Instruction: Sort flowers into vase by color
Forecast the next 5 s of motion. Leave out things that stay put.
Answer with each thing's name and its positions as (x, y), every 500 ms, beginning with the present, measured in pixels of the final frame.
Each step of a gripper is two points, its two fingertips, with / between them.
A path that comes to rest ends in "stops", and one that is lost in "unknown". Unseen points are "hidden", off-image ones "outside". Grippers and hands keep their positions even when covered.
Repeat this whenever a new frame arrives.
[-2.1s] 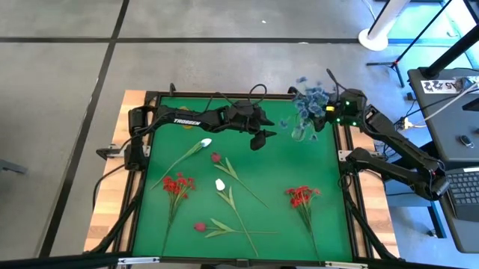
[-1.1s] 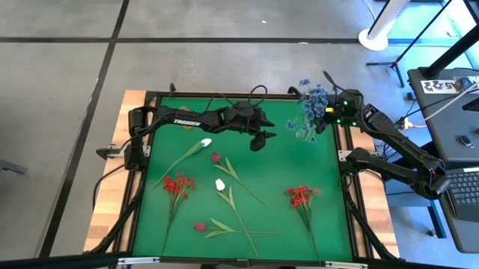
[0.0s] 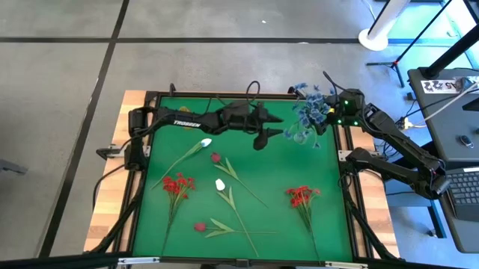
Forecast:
robot's left gripper: (283, 122)/(283, 131) (282, 124)/(282, 134) (289, 124)/(290, 134) (300, 116)/(302, 126) (299, 119)/(300, 123) (300, 122)/(301, 125) (299, 116)/(301, 123) (301, 115)/(303, 123) (300, 116)/(300, 117) (297, 117)/(297, 118) (296, 118)/(296, 118)
robot's right gripper: (307, 119)/(316, 111) (307, 119)/(316, 111) (307, 119)/(316, 111) (307, 118)/(316, 111) (307, 118)/(316, 111) (307, 118)/(316, 111) (307, 119)/(315, 112) (307, 119)/(315, 112) (307, 119)/(315, 112) (311, 122)/(320, 115) (316, 130)/(326, 123)

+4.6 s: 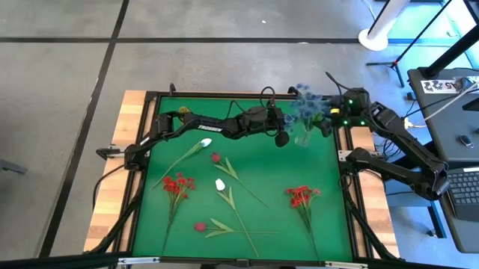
robot's left gripper: (296, 118)/(296, 118) (296, 118)/(296, 118) (289, 124)/(290, 128) (268, 126)/(269, 135) (259, 136)/(259, 145) (236, 130)/(237, 139) (230, 131)/(231, 139) (229, 125)/(231, 133) stops
robot's right gripper: (313, 123)/(322, 115) (318, 133)/(327, 126) (323, 136)/(332, 129) (323, 137)/(332, 129) (326, 137)/(334, 129) (342, 122)/(345, 110) (334, 114)/(335, 101) (318, 109)/(318, 95) (287, 131)/(290, 115) (293, 175)/(295, 159) (300, 206)/(306, 191)

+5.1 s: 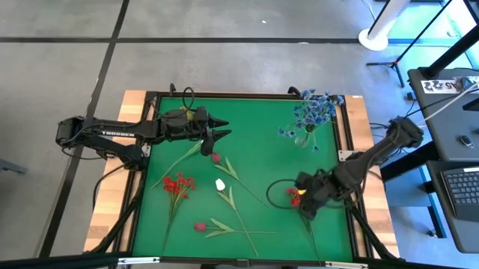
red flower bunch: (305, 210) (305, 210) (305, 210) (305, 210) (294, 207) (273, 178) (260, 149) (256, 136) (252, 122) stops
robot's left gripper: (229, 124)/(230, 131) (230, 130)/(231, 137) (230, 133)/(231, 140) (230, 132)/(231, 140) (230, 132)/(231, 140) (230, 127)/(231, 135) (210, 123)/(209, 133) (238, 136)/(237, 145) (248, 132)/(248, 141) (248, 131)/(248, 136) (246, 130)/(246, 130)
robot's right gripper: (301, 208)/(308, 193) (303, 220)/(315, 212) (302, 217)/(313, 210) (301, 218)/(312, 211) (292, 213)/(295, 210) (271, 187)/(272, 186) (262, 142)/(262, 142) (258, 122)/(258, 122) (249, 126)/(249, 125) (249, 126)/(249, 125) (250, 130)/(250, 125)

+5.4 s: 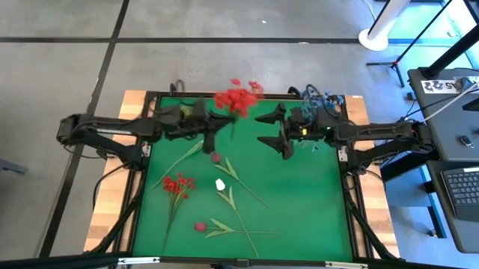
red flower bunch: (237, 104) (202, 81) (180, 77) (173, 74) (171, 71) (175, 74) (176, 80) (182, 91) stops
robot's left gripper: (231, 118)/(231, 118) (198, 96)/(198, 96) (183, 93)/(183, 93) (177, 89)/(177, 89) (176, 86)/(176, 86) (177, 89)/(177, 89) (180, 93)/(183, 95) (179, 96)/(187, 101) (181, 119)/(186, 127) (184, 148)/(188, 156) (179, 153)/(184, 159)
robot's right gripper: (259, 137)/(256, 119) (281, 138)/(277, 116) (287, 140)/(286, 119) (293, 138)/(295, 118) (303, 132)/(308, 114) stops

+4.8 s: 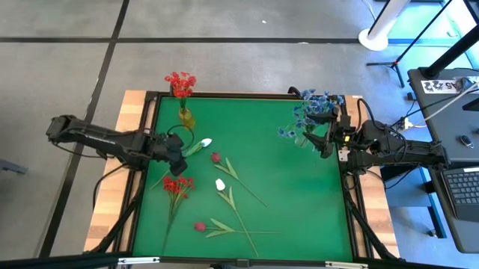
white tulip: (189, 155) (189, 155) (189, 155) (189, 155) (188, 154) (187, 154) (186, 153) (186, 153) (187, 152) (194, 147) (211, 135)
robot's left gripper: (180, 151)/(185, 158) (177, 154)/(182, 160) (177, 157)/(181, 161) (185, 154)/(186, 155) (178, 154)/(181, 159) (174, 154)/(179, 158) (181, 157)/(182, 158) (181, 151)/(186, 156) (184, 152)/(189, 157) (189, 152)/(189, 152) (210, 136)/(210, 136)
robot's right gripper: (304, 132)/(307, 116) (304, 132)/(307, 116) (302, 133)/(306, 118) (307, 133)/(308, 116) (306, 134)/(308, 116) (306, 134)/(308, 116) (306, 134)/(308, 117) (305, 135)/(307, 117) (305, 135)/(307, 118) (305, 135)/(307, 118) (321, 142)/(315, 121)

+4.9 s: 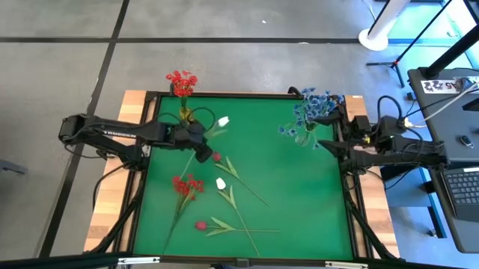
white tulip: (207, 139) (230, 120) (240, 115) (249, 121) (250, 122) (253, 124) stops
robot's left gripper: (207, 140)/(207, 140) (229, 121)/(229, 121) (240, 118)/(240, 118) (251, 125)/(251, 125) (251, 126)/(251, 126) (253, 127)/(253, 127) stops
robot's right gripper: (319, 141)/(315, 120) (310, 142)/(305, 121) (276, 140)/(274, 119) (251, 141)/(250, 121) (251, 134)/(250, 123) (251, 132)/(250, 124) (250, 135)/(250, 127) (251, 136)/(250, 129) (254, 136)/(254, 129) (253, 135)/(253, 127) (253, 131)/(253, 130)

